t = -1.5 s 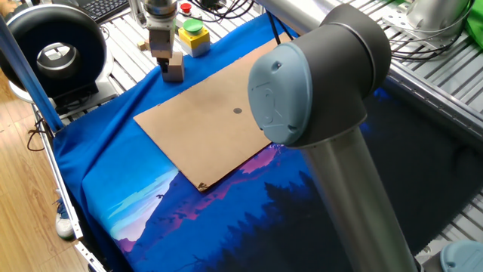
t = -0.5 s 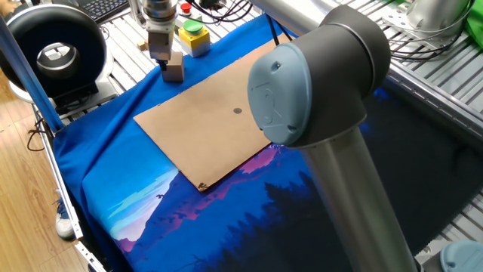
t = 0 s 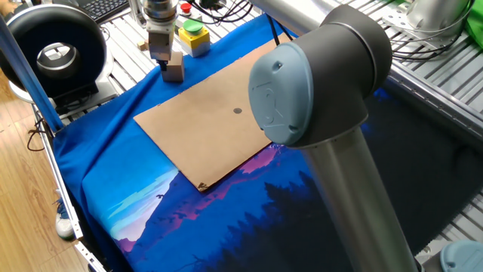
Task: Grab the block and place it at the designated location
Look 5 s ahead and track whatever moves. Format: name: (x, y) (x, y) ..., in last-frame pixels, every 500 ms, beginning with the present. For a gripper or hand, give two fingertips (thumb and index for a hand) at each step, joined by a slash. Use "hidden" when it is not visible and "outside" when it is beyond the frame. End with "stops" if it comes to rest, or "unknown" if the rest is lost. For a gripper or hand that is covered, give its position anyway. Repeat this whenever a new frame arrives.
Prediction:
gripper: (163, 65)/(166, 48) (164, 68)/(168, 51) (167, 66)/(170, 55) (169, 62)/(171, 57) (168, 63)/(169, 58) (162, 71)/(163, 65) (162, 69)/(163, 63) (163, 66)/(164, 61) (164, 61)/(164, 55) (163, 60)/(163, 54) (162, 60)/(163, 49)

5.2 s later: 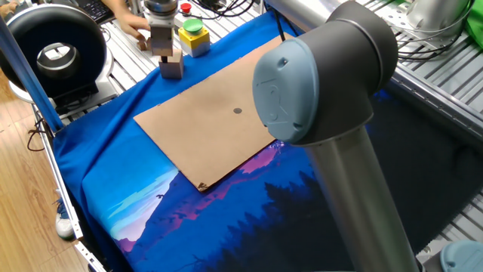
human hand: (144, 41)/(155, 33) (144, 45)/(154, 37) (137, 41)/(149, 45) (100, 18)/(115, 23) outside outside outside outside outside outside outside

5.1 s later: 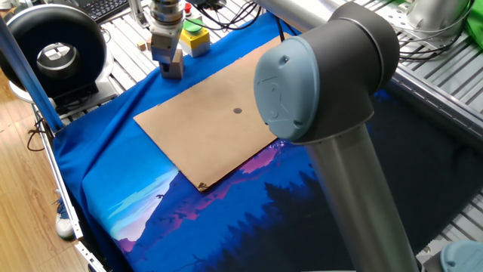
large wooden cube: (171, 64) (171, 64) (170, 64) (168, 64) (170, 65) (174, 66) (180, 65) (184, 65) (184, 66) (187, 66) (193, 70)
gripper: (165, 68)/(171, 52) (167, 62)/(169, 57) (168, 59)/(169, 58) (165, 60)/(166, 58) (165, 61)/(166, 59) (170, 61)/(171, 59) (178, 61)/(179, 60) (181, 61)/(182, 60) (180, 62)/(182, 61) (185, 63)/(186, 62) (191, 66)/(192, 65)

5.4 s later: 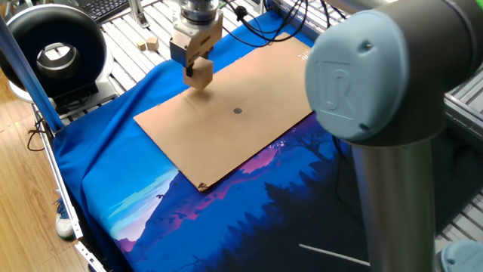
large wooden cube: (198, 73) (203, 76) (208, 79) (213, 81) (216, 81) (218, 80) (222, 84) (226, 89) (227, 97) (228, 104) (228, 103)
gripper: (196, 70)/(198, 69) (203, 75)/(204, 74) (208, 77)/(209, 76) (209, 78)/(211, 76) (213, 76)/(215, 75) (215, 76)/(217, 75) (217, 79)/(219, 77) (225, 86)/(227, 85) (229, 93)/(231, 92) (217, 102)/(233, 92) (218, 102)/(236, 89)

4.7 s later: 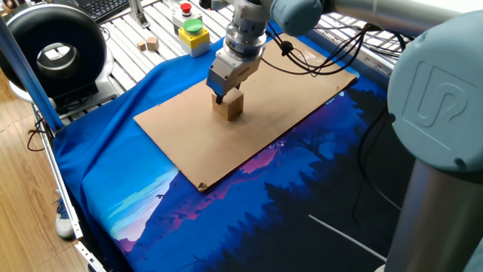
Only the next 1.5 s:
gripper: (218, 102)/(233, 91) (218, 102)/(238, 87) (230, 91)/(240, 82) (238, 67)/(249, 57)

